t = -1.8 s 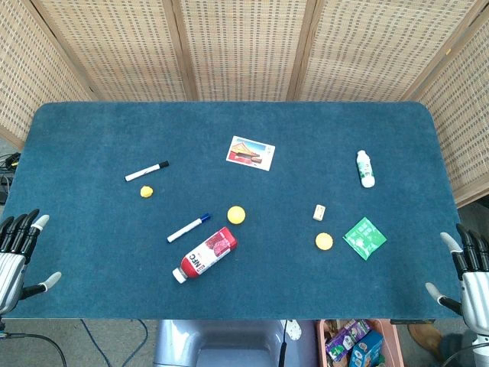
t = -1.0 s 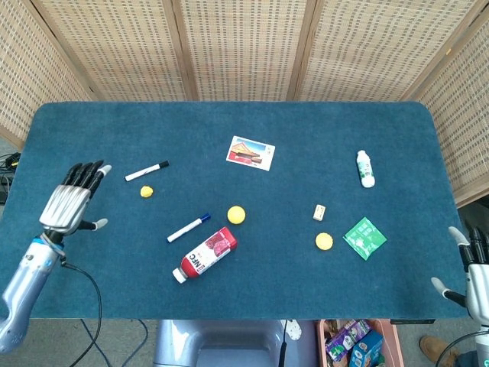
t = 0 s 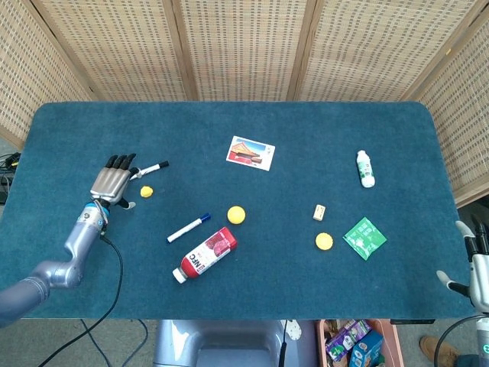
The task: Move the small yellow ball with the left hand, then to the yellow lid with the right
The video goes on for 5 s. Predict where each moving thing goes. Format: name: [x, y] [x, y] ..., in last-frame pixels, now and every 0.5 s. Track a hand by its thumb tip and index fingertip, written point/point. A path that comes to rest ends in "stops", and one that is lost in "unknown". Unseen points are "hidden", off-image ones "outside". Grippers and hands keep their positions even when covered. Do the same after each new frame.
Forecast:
small yellow ball: [147, 192] [147, 192] [146, 191] [148, 189] [192, 212] [240, 244] [264, 270] [264, 276] stops
left robot hand: [134, 204]/[141, 174] [142, 197]/[146, 177] [143, 197]/[145, 184] [146, 195]/[148, 182] [187, 217]/[194, 205] [233, 248]/[246, 239] [257, 272]/[272, 265] [258, 278]/[272, 271] [253, 278]/[293, 261] [206, 236]/[239, 195] [116, 228]/[119, 172]
right robot hand: [438, 271]/[457, 222] [438, 271]/[456, 221] [438, 271]/[457, 221] [439, 271]/[458, 221] [440, 270]/[460, 221] [444, 270]/[465, 220] [449, 269]/[473, 220] [453, 269]/[479, 220] [453, 269]/[479, 220] [446, 271]/[468, 221] [406, 275]/[408, 225]

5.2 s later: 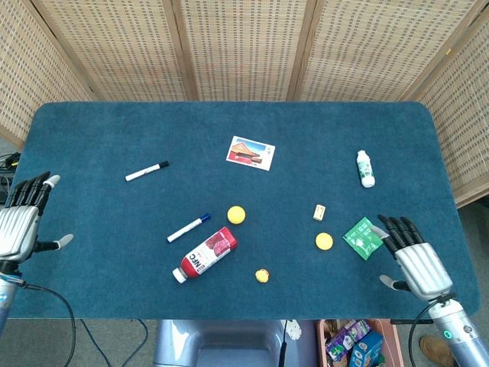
small yellow ball: [262, 276] [262, 276] [262, 276] [262, 276] [262, 276] hidden [261, 275] [266, 269] [288, 246] [309, 238] [318, 239]
left robot hand: [72, 236]/[59, 177] [58, 245]/[40, 186] [56, 245]/[38, 186] [59, 247]/[42, 186] [60, 246]/[44, 186] [60, 246]/[44, 186] [61, 247]/[45, 187] [63, 248]/[48, 188] [65, 249]/[52, 189] [67, 249]/[54, 189] [68, 250]/[57, 190]
right robot hand: [380, 277]/[371, 227] [313, 287]/[283, 258] [281, 284]/[257, 265] [268, 284]/[244, 267] [266, 282]/[243, 268] [265, 280]/[245, 269] [265, 280]/[249, 269] [271, 274]/[256, 263] [293, 253]/[280, 239] [313, 246]/[302, 232] [321, 247]/[311, 233]

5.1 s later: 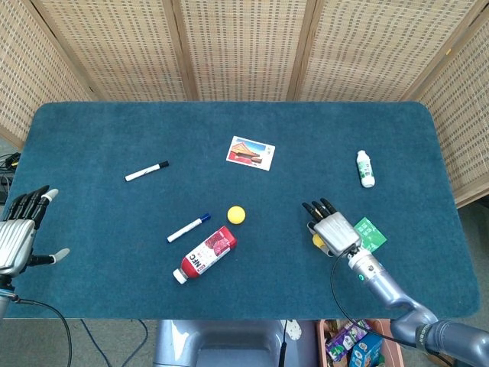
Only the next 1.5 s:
right robot hand: [322, 248]/[312, 233] [328, 248]/[318, 232] [329, 248]/[313, 222] [349, 241]/[335, 209]

